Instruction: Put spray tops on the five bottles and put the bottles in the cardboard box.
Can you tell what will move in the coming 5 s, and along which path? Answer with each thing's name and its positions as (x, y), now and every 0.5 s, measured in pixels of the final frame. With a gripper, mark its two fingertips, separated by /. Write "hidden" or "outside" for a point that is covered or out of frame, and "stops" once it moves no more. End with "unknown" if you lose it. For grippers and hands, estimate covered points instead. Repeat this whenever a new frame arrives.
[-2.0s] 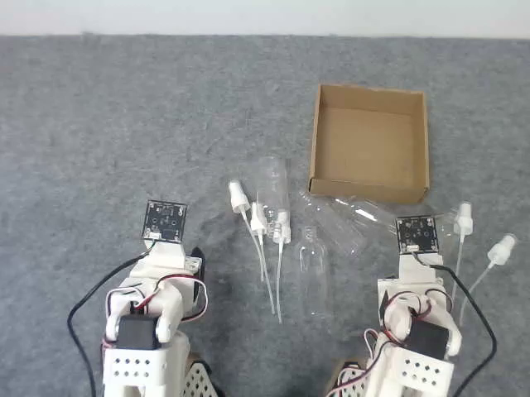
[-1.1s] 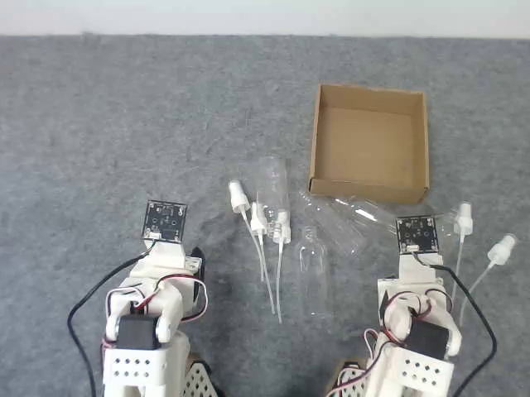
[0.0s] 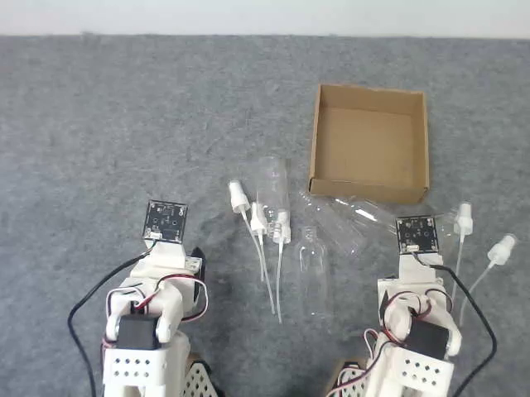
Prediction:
white spray top with tube: (460, 246) (482, 248) (489, 250) hidden hidden hidden (489, 250) (489, 250) hidden hidden (489, 250)
clear plastic bottle: (426, 227) (438, 227) (445, 227) hidden hidden hidden hidden hidden hidden hidden (448, 219)
left gripper: (190, 248)/(197, 246) (185, 238)/(191, 237) (176, 238)/(182, 238) stops
right gripper: (402, 265)/(409, 264) (406, 248)/(413, 247) (415, 231)/(428, 232) (435, 216)/(459, 219) (440, 217)/(471, 231) (443, 221)/(472, 234) (494, 238)/(518, 255) (508, 244)/(528, 261) (446, 208)/(475, 211) (443, 209)/(474, 213) (487, 198)/(515, 205)

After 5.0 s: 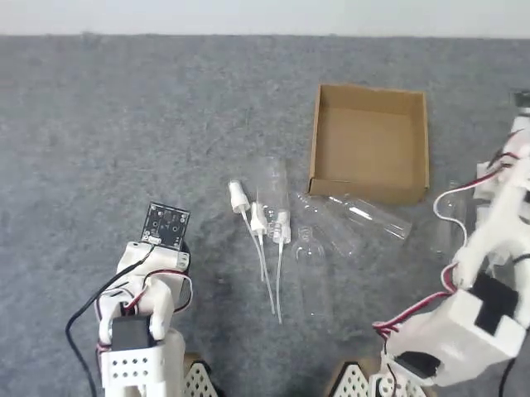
white spray top with tube: (489, 250) hidden hidden (477, 225) (296, 208) (243, 223) (227, 232) (211, 241) stops
white spray top with tube: (251, 238) (251, 238) (251, 238) (251, 238) (251, 238) (251, 238) (249, 238) (247, 238) (243, 239) stops
white spray top with tube: (260, 237) (260, 237) (260, 237) (260, 237) (260, 237) (260, 237) (258, 237) (256, 237) (251, 238) stops
white spray top with tube: (281, 259) (281, 259) (281, 259) (281, 259) (281, 259) (281, 259) (287, 260) (293, 261) stops
right gripper: (487, 198)/(515, 205) (476, 214)/(500, 219) (470, 203)/(490, 207) (465, 185)/(481, 189) (280, 178)/(296, 172) (227, 196)/(243, 191) (240, 187)/(259, 181) (253, 177)/(274, 172) (362, 172)/(386, 171) (502, 208)/(523, 220) (499, 243)/(520, 256)

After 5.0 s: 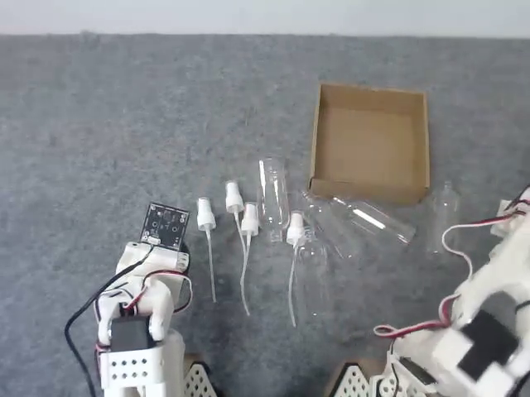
white spray top with tube: hidden hidden hidden hidden (320, 236) (286, 235) (248, 249) (235, 266) (238, 262) stops
right gripper: (499, 243)/(520, 256) (494, 245)/(510, 255) (427, 233)/(444, 237) (361, 221)/(377, 219) (295, 208)/(311, 201) (264, 205)/(280, 199) (228, 219)/(246, 212) (252, 218)/(273, 212) (342, 182)/(366, 179) (390, 190)/(416, 189) (426, 209)/(455, 209)

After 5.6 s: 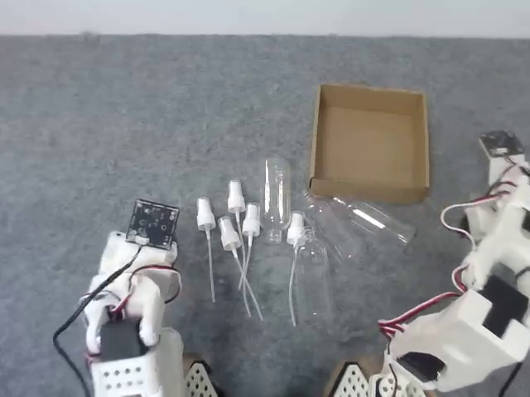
white spray top with tube: (208, 242) (208, 242) (208, 242) (194, 245) (184, 255) (182, 267) (181, 280) hidden hidden hidden hidden
clear plastic bottle: hidden hidden (505, 269) (505, 269) (505, 269) (505, 269) (505, 269) (504, 270) (503, 266) (502, 254) (453, 238)
left gripper: (161, 243)/(169, 244) (174, 229)/(190, 229) (187, 214)/(211, 214) (190, 216)/(208, 219) (188, 223)/(205, 229) (186, 234)/(202, 241) (184, 246)/(200, 252) (182, 249)/(199, 256) (178, 251)/(196, 257) (173, 249)/(191, 255) (155, 216)/(174, 219)
right gripper: (470, 231)/(502, 233) (475, 243)/(507, 243) (479, 256)/(513, 253) (479, 256)/(513, 253) (479, 256)/(513, 253) (478, 256)/(513, 254) (478, 256)/(513, 254) (478, 257)/(512, 255) (476, 257)/(509, 254) (470, 254)/(503, 248) (421, 239)/(452, 229)

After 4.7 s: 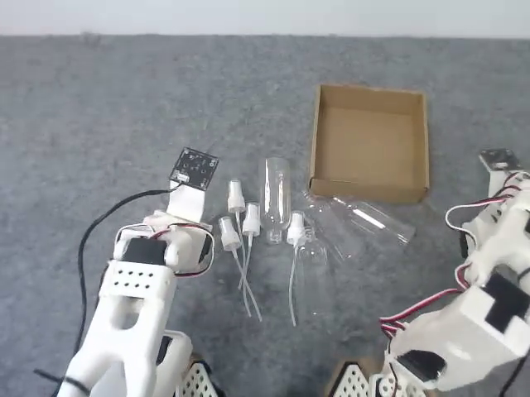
white spray top with tube: hidden hidden hidden (125, 148) (137, 127) (173, 146) (182, 170) (200, 186) (219, 200) (225, 208) (225, 208)
clear plastic bottle: (502, 250) (420, 230) (339, 210) (277, 207) (245, 228) (240, 233) stops
left gripper: (171, 248)/(189, 254) (144, 194)/(164, 196) (116, 140)/(139, 138) (99, 100)/(123, 93) (96, 80)/(121, 69) (140, 100)/(162, 90) (152, 128)/(174, 121) (168, 140)/(195, 137) (180, 146)/(213, 146) (167, 143)/(201, 144) (169, 148)/(202, 151)
right gripper: (468, 252)/(500, 246) (390, 230)/(420, 219) (312, 208)/(340, 192) (250, 205)/(278, 184) (213, 231)/(245, 204) (206, 237)/(239, 208) (204, 233)/(239, 204) (204, 228)/(238, 200) (205, 224)/(237, 196) (207, 222)/(239, 195) (209, 222)/(240, 196)

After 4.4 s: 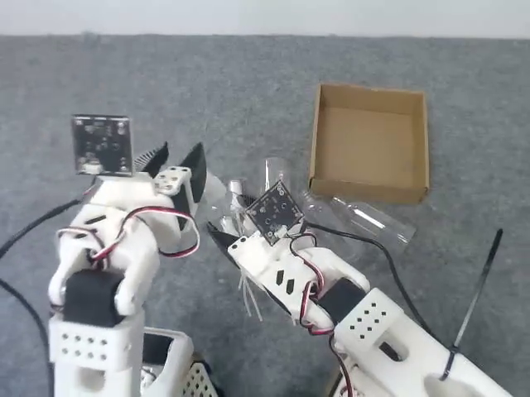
white spray top with tube: (225, 208) (225, 208) (225, 208) (256, 164) (263, 144) (241, 160) (316, 109) (349, 76) (353, 86) hidden hidden
clear plastic bottle: (238, 232) (238, 232) (238, 232) (266, 192) (273, 174) (253, 189) (320, 128) (351, 94) (354, 104) hidden hidden
left gripper: (166, 142)/(201, 142) (169, 147)/(202, 149) (148, 152)/(182, 155) (159, 181)/(201, 183) (188, 196)/(236, 206) (200, 193)/(251, 213) (197, 195)/(251, 208) (200, 198)/(207, 199) stops
right gripper: (207, 222)/(238, 195) (209, 222)/(240, 196) (209, 222)/(240, 196) (232, 174)/(272, 154) (237, 153)/(281, 137) (217, 171)/(259, 156) (281, 108)/(328, 95) (320, 72)/(363, 69) (335, 93)/(369, 89) (333, 96)/(370, 93) (332, 100)/(371, 96)

